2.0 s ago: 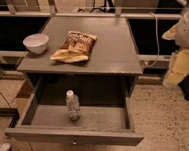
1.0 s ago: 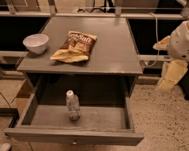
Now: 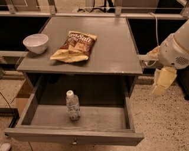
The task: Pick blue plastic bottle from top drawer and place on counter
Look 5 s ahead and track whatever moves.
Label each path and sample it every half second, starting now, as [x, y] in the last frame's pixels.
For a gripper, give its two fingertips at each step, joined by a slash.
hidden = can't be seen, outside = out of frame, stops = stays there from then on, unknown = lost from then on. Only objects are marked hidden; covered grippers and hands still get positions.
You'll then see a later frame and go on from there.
robot gripper with yellow fingers: [145, 57]/[152, 96] [144, 62]/[152, 104] [140, 71]/[149, 116] [133, 75]/[141, 118] [127, 80]/[132, 120] [122, 84]/[126, 122] [120, 87]/[123, 125] [117, 90]/[120, 126] [115, 89]/[117, 125] [113, 88]/[113, 122] [110, 87]/[110, 120]

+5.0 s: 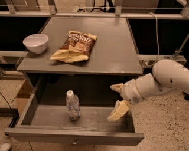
robot gripper with yellow fingers: [110, 87]/[110, 120] [104, 92]/[104, 124] [100, 93]/[99, 125] [97, 94]/[96, 125] [94, 94]/[93, 124] [90, 93]/[88, 123] [88, 93]/[86, 123] [83, 93]/[81, 121] [81, 93]/[79, 121] [79, 94]/[77, 123] [78, 95]/[75, 124]

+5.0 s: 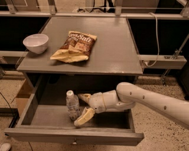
clear plastic water bottle: [73, 106] [73, 106] [72, 107] [72, 107] [72, 106] [71, 103] [72, 100] [76, 91] [84, 80] [87, 76] [92, 69]
robot gripper with yellow fingers: [78, 95]/[75, 124] [76, 99]/[73, 119] [74, 102]/[72, 115] [74, 103]/[72, 114] [74, 102]/[72, 113] [74, 100]/[71, 112] [75, 97]/[72, 109] [79, 88]/[77, 100] [87, 78]/[84, 90] [91, 73]/[88, 86] [97, 67]/[93, 80]

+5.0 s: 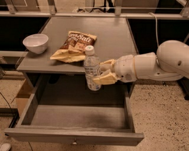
clear plastic water bottle: [92, 69] [98, 54] [98, 32] [99, 34] [102, 39] [102, 39] [105, 37] [107, 42] [109, 47] stops
robot gripper with yellow fingers: [97, 67]/[93, 80] [102, 53]/[98, 66] [102, 33]/[98, 45] [103, 35]/[99, 47] [106, 39]/[102, 49] [105, 40]/[101, 49] [108, 37]/[104, 46] [110, 43]/[105, 51] [112, 49]/[107, 57] [114, 46]/[107, 60] [116, 44]/[107, 63]

